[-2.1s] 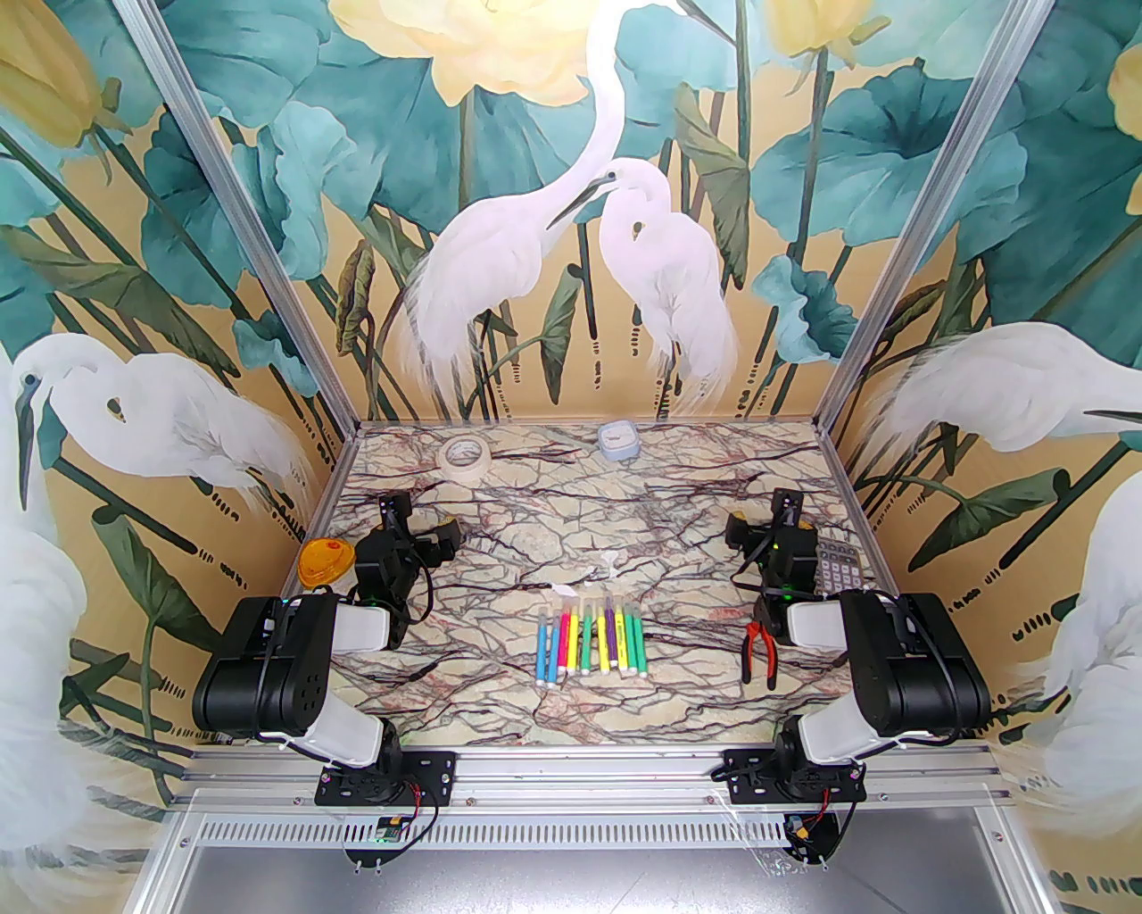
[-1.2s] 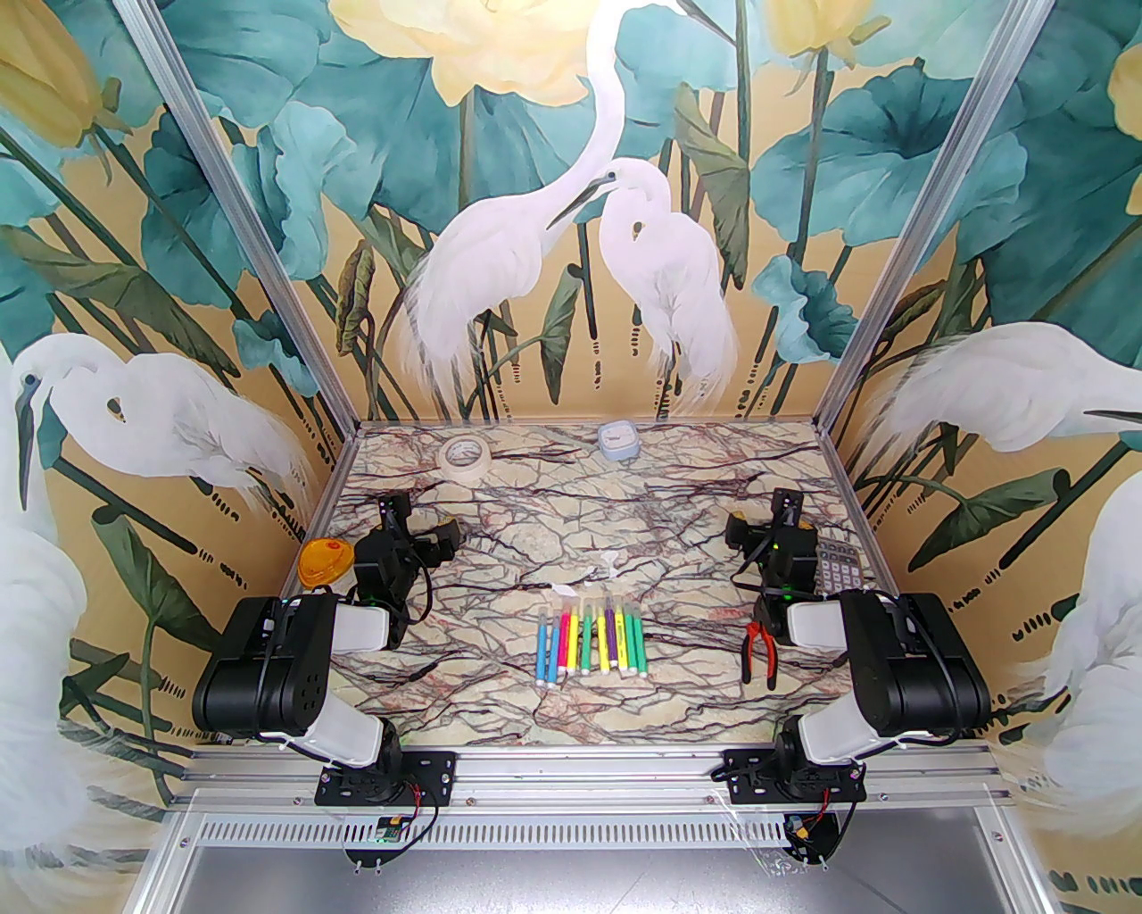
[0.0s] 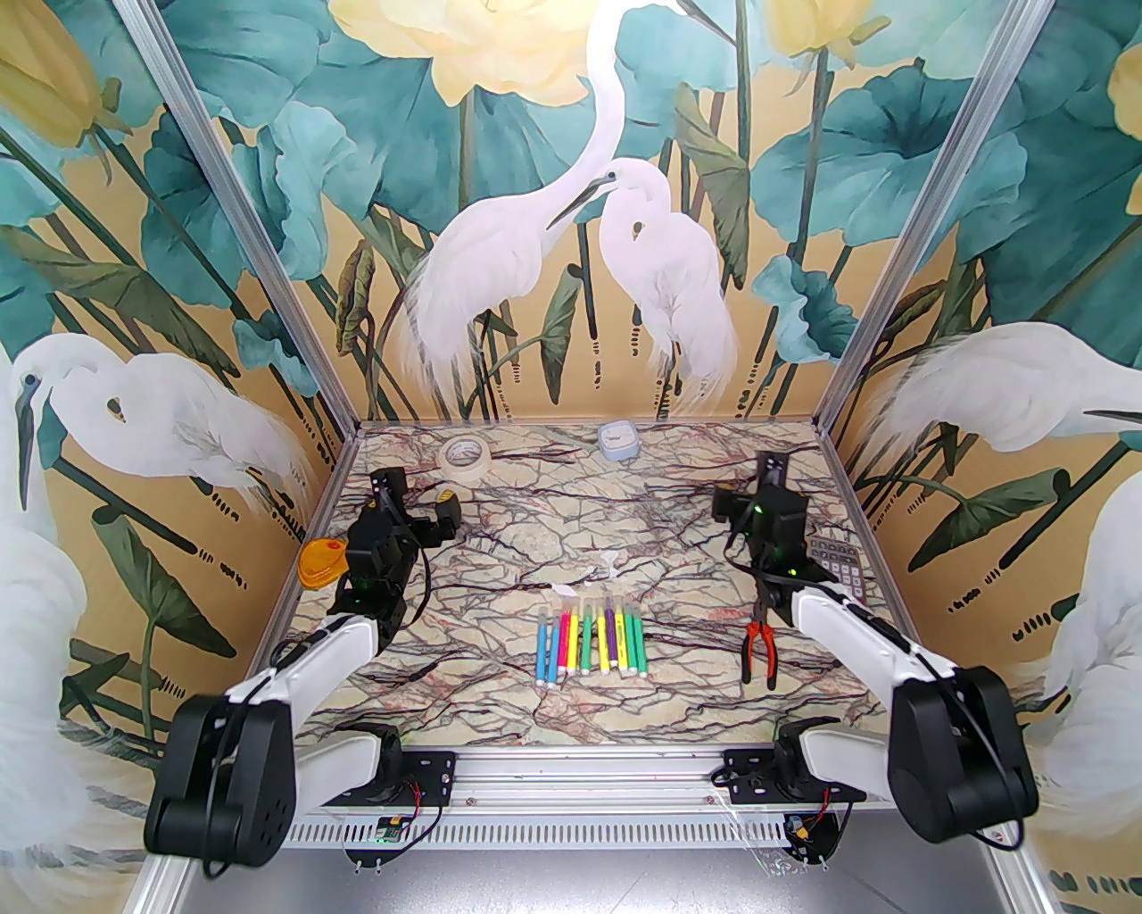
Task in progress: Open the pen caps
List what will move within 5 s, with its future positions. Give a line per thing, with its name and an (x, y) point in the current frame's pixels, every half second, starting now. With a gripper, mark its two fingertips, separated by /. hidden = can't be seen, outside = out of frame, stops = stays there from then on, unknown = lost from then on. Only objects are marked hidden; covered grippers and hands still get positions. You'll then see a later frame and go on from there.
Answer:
green highlighter pen: (641, 644) (641, 644) (641, 644) (641, 644) (641, 644) (644, 643) (645, 640) (644, 636) (633, 609) (616, 580) (598, 566)
clear pen cap: (635, 609) (635, 609) hidden hidden hidden hidden hidden hidden hidden (601, 536) (587, 527)
left gripper: (375, 502)/(448, 494) (422, 503)/(491, 506) (449, 510)/(515, 518) (462, 521)/(526, 531) (468, 527)/(531, 538) (471, 530)/(533, 540) (474, 531)/(535, 540) (476, 530)/(537, 539) (487, 527)/(545, 539) (521, 522)/(565, 541) (550, 523)/(575, 538)
right gripper: (719, 489)/(792, 494) (667, 527)/(734, 525) (641, 566)/(699, 561) (632, 606)/(682, 600) (629, 631)/(667, 626) (632, 639)/(658, 635) (635, 639)/(653, 636) (638, 636)/(650, 634) (628, 609)/(639, 607) (610, 585)/(621, 582) (594, 575)/(605, 571)

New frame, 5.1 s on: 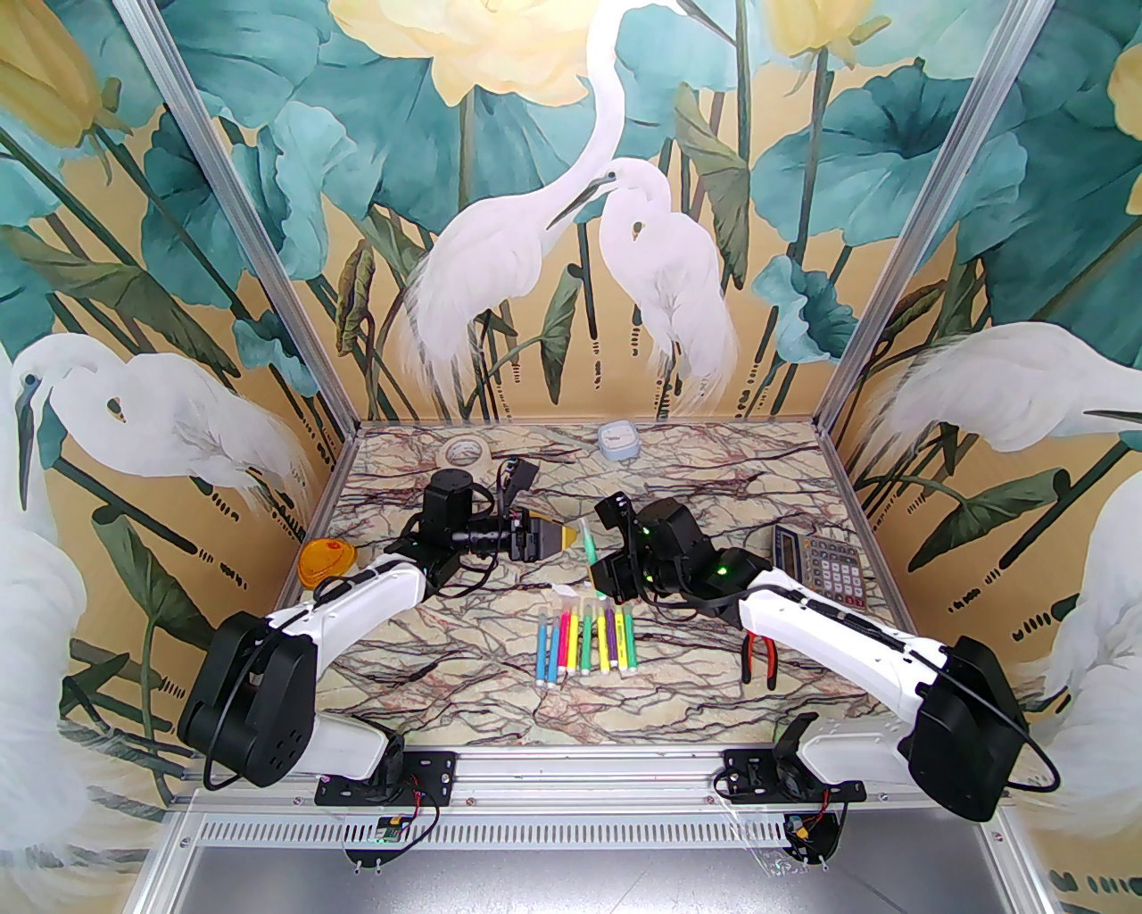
green highlighter pen: (594, 564) (587, 564) (580, 564) (579, 559) (580, 553) (581, 551) (582, 550) (596, 584) (630, 554) (664, 525) (685, 530)
clear pen cap: (583, 525) (575, 526) (569, 526) (568, 522) (569, 517) (569, 514) (569, 511) (526, 471) hidden hidden hidden
left gripper: (555, 523)/(576, 537) (573, 523)/(580, 530) (576, 519)/(581, 526) (577, 515)/(579, 521) (578, 511)/(578, 515) (577, 509)/(577, 513) (576, 507)/(576, 511) (530, 468)/(532, 473) (503, 487)/(506, 491) (476, 507)/(480, 509) (462, 534)/(466, 536)
right gripper: (591, 573)/(601, 569) (583, 572)/(594, 569) (578, 572)/(589, 568) (573, 569)/(587, 565) (567, 565)/(587, 560) (569, 563)/(587, 558) (573, 561)/(587, 557) (589, 589)/(600, 586) (623, 560)/(633, 557) (657, 530)/(667, 528) (678, 530)/(689, 528)

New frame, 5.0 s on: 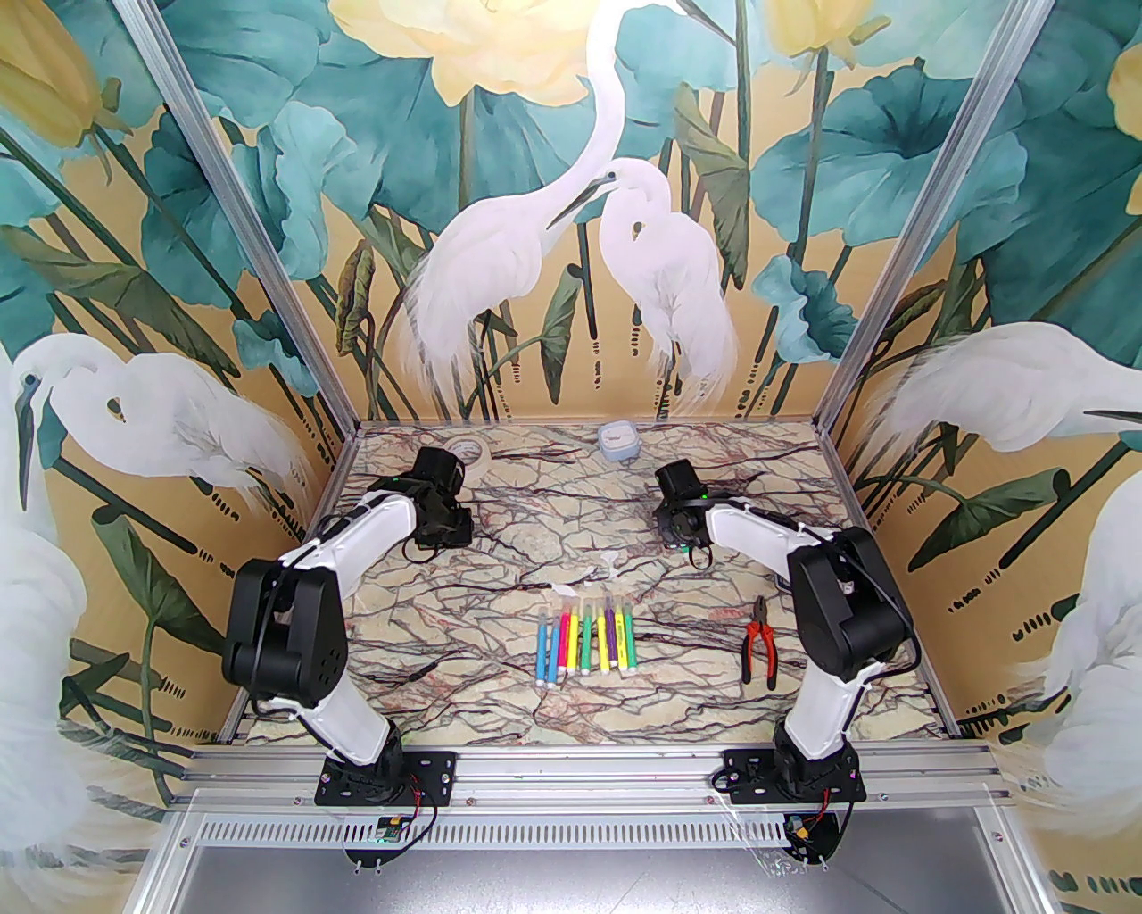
left gripper: (462, 534)/(466, 536) (468, 544)/(473, 546) (468, 547)/(474, 549) (462, 547)/(479, 550) (460, 541)/(484, 545) (468, 524)/(494, 528) (482, 512)/(508, 517) (491, 505)/(515, 511) stops
right gripper: (678, 530)/(689, 528) (680, 537)/(691, 536) (677, 541)/(691, 539) (673, 541)/(693, 539) (669, 533)/(693, 532) (658, 525)/(684, 524) (633, 552)/(659, 549) (620, 588)/(644, 585) (618, 613)/(641, 609) (617, 626)/(639, 623) (621, 634)/(642, 630)

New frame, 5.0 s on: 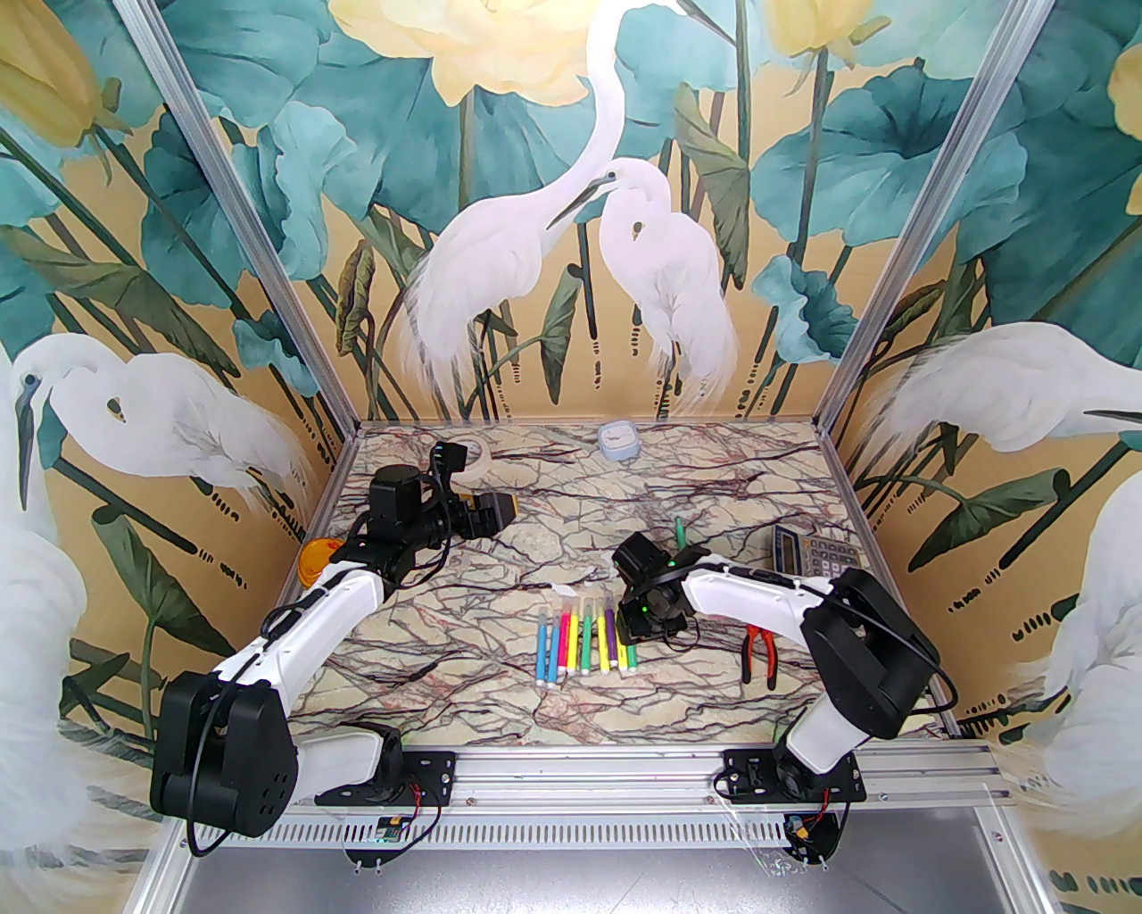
green highlighter pen: (630, 641) (637, 641) (639, 640) (641, 639) (632, 612) (615, 586) (600, 571) (593, 565) (591, 562) (591, 558) (593, 551)
clear pen cap: hidden hidden hidden hidden (622, 576) (605, 548) (590, 533) (583, 525) (583, 523) (583, 518) (583, 511)
left gripper: (494, 498)/(517, 505) (494, 498)/(517, 505) (494, 498)/(517, 505) (494, 498)/(517, 505) (508, 501)/(529, 508) (550, 512)/(561, 520) (577, 516)/(580, 523) (588, 518)/(588, 525) (594, 517)/(592, 526) (594, 514)/(593, 520) (594, 508)/(594, 511)
right gripper: (621, 634)/(642, 630) (626, 639)/(646, 636) (630, 638)/(645, 635) (633, 637)/(644, 634) (625, 610)/(636, 608) (608, 586)/(619, 583) (595, 574)/(606, 571) (589, 569)/(600, 567) (587, 567)/(597, 565) (583, 565)/(597, 562) (578, 562)/(598, 558)

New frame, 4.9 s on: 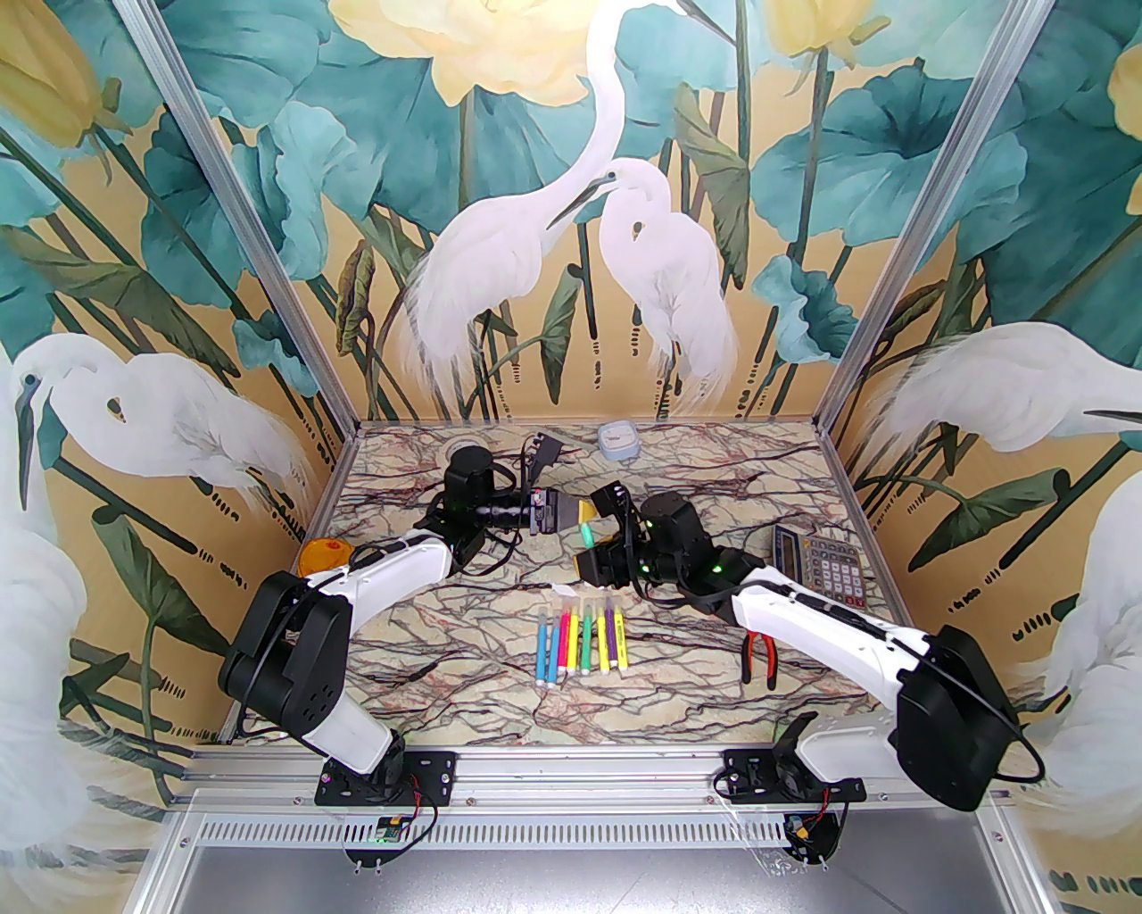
green highlighter pen: (592, 552) (594, 548) (601, 553) (611, 561) (621, 572) (640, 556) (664, 537) (684, 539) (696, 544) stops
clear pen cap: (583, 512) (583, 509) (591, 511) (573, 507) (534, 497) hidden hidden hidden hidden hidden hidden
left gripper: (594, 509)/(594, 512) (593, 505)/(593, 509) (600, 509)/(600, 512) (579, 505)/(580, 508) (535, 494)/(536, 498) (501, 508)/(504, 511) (488, 533)/(493, 535) (490, 545)/(496, 547) (488, 552)/(495, 554) stops
right gripper: (578, 562)/(598, 559) (576, 561)/(598, 557) (586, 565)/(606, 561) (597, 572)/(616, 567) (610, 580)/(625, 576) (628, 566)/(644, 562) (655, 546)/(670, 543) (677, 543)/(689, 542) (689, 545)/(700, 544) stops

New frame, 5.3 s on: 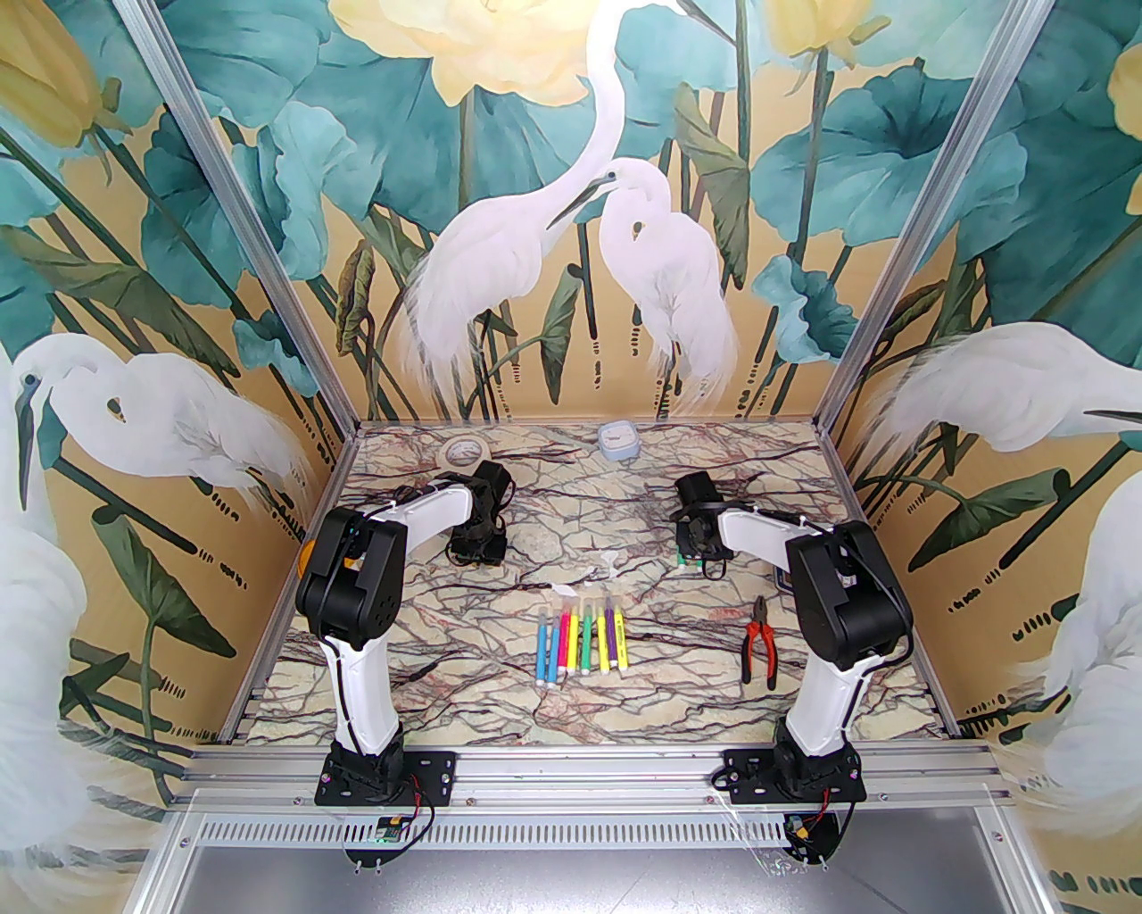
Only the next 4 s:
left gripper: (485, 555)/(496, 557) (489, 544)/(510, 548) (496, 534)/(524, 540) (505, 524)/(533, 530) (505, 512)/(532, 518) (496, 516)/(525, 520) stops
right gripper: (687, 544)/(708, 543) (677, 539)/(702, 538) (661, 542)/(690, 542) (638, 586)/(665, 582) (625, 614)/(651, 611) (614, 632)/(639, 628) (612, 639)/(635, 636) stops

